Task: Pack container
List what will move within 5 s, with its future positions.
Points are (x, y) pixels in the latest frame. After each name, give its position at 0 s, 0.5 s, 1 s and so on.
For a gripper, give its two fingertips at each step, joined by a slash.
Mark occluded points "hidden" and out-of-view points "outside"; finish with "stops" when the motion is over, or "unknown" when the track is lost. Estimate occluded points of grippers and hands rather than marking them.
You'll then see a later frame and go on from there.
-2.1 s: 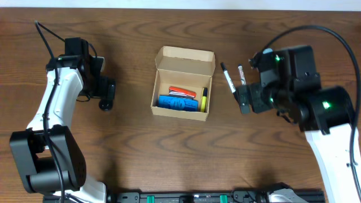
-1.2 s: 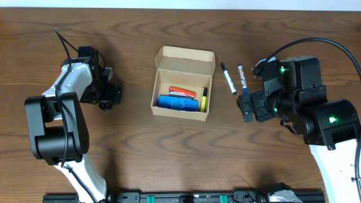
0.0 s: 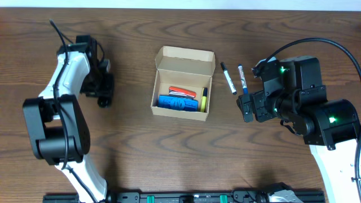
black correction tape dispenser: (104, 97) (141, 79) (176, 90) (176, 93) hidden hidden hidden hidden hidden hidden (170, 91)
robot's left gripper: (103, 94)/(112, 94) (149, 72)/(158, 74) (174, 79)/(183, 82) (174, 84)/(182, 87) (175, 88)/(176, 97) (178, 87)/(176, 95) (177, 91)/(175, 100) (176, 86)/(175, 99) (169, 74)/(174, 89) (158, 56)/(175, 77) (115, 66)/(144, 84)
robot's right gripper: (238, 102)/(269, 91) (238, 102)/(269, 91) (238, 102)/(269, 91) (238, 102)/(269, 91) (238, 102)/(269, 91) (238, 102)/(269, 91) (238, 102)/(269, 91) (238, 102)/(269, 91) (238, 102)/(269, 91) (238, 99)/(269, 88) (236, 82)/(265, 74)

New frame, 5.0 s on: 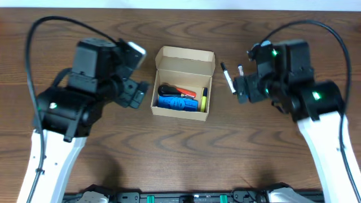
blue-capped white marker: (243, 81) (243, 81) (243, 81) (244, 82) (245, 82) (231, 80) (207, 76) (185, 88) (178, 101) (183, 102) (184, 102)
robot's right gripper: (235, 83)/(265, 75) (246, 67)/(269, 65) (240, 76)/(255, 73) (241, 80)/(250, 78) (245, 78)/(246, 78) (252, 62)/(253, 62) (210, 64)/(211, 63) (181, 94)/(181, 93) (179, 103)/(179, 98) (179, 99)/(181, 90) (218, 59)/(229, 48)

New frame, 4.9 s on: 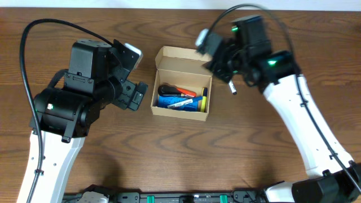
black-capped white marker: (228, 78) (228, 78) (228, 78) (230, 78) (233, 74) (237, 68) (214, 58) (182, 91) (179, 102) (176, 104) hidden
robot's right gripper: (207, 64)/(214, 52) (227, 68)/(243, 57) (225, 83)/(239, 75) (227, 83)/(239, 78) (234, 80)/(236, 79) (237, 79)/(239, 78) (218, 56)/(220, 55) (187, 93)/(187, 91) (186, 103)/(186, 101) (182, 107)/(182, 102) (181, 105)/(182, 98)

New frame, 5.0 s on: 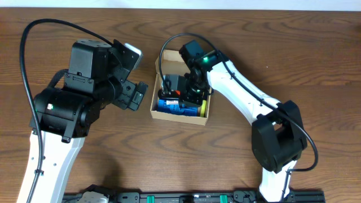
black correction tape dispenser: (169, 95) (169, 95) (169, 95) (169, 95) (169, 95) (168, 95) (168, 95) (168, 94) (167, 90) (167, 84) (166, 82)
cardboard box with hinged lid: (183, 87) (183, 87) (183, 87) (183, 87) (183, 87) (182, 86) (182, 85) (182, 86) (181, 77) (181, 67) (182, 69)
robot's left gripper: (115, 68)/(144, 86) (112, 64)/(142, 82) (106, 61)/(129, 65) (134, 65)/(134, 65) (152, 70)/(152, 70) (156, 71)/(156, 71) (156, 68)/(157, 68) (157, 68)/(157, 68) (158, 65)/(159, 65) (157, 57)/(158, 57) (156, 47)/(156, 47)
robot's right gripper: (181, 105)/(182, 98) (201, 80)/(201, 80) (226, 85)/(226, 85) (222, 87)/(222, 87) (214, 78)/(214, 78) (212, 66)/(212, 66) (212, 70)/(212, 70) (212, 76)/(212, 76) (207, 62)/(207, 62) (202, 56)/(202, 56) (203, 54)/(203, 54)

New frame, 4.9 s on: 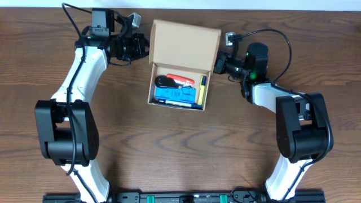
cardboard box with hinged lid: (182, 65) (180, 85) stops
robot's left gripper: (156, 47)/(156, 47) (156, 51)/(157, 51) (155, 63)/(155, 63) (158, 72)/(158, 72) (156, 82)/(157, 82) (156, 84)/(156, 84) (136, 74)/(136, 74) (147, 83)/(147, 83) (152, 92)/(152, 92) (151, 94)/(151, 94) (131, 102)/(131, 102)
robot's right gripper: (202, 54)/(202, 54) (203, 55)/(203, 55) (202, 61)/(202, 61) (209, 75)/(209, 75) (199, 96)/(199, 96) (200, 99)/(200, 99) (219, 91)/(219, 91) (217, 82)/(217, 82) (214, 73)/(214, 73) (215, 74)/(215, 74) (229, 86)/(229, 86)

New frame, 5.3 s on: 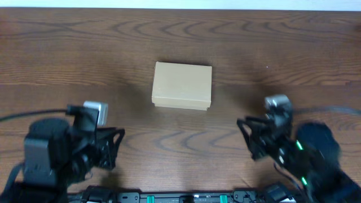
robot's left gripper: (116, 128)/(125, 131) (102, 144)/(132, 152) (102, 144)/(132, 152) (96, 121)/(129, 132) (112, 123)/(139, 132) (108, 125)/(135, 132) stops
robot's right gripper: (238, 124)/(248, 120) (238, 155)/(265, 146) (239, 162)/(267, 153) (239, 162)/(266, 153) (239, 162)/(266, 153) (239, 162)/(266, 153) (239, 162)/(266, 153) (239, 162)/(266, 153) (242, 150)/(271, 139) (224, 138)/(250, 127) (223, 136)/(248, 126)

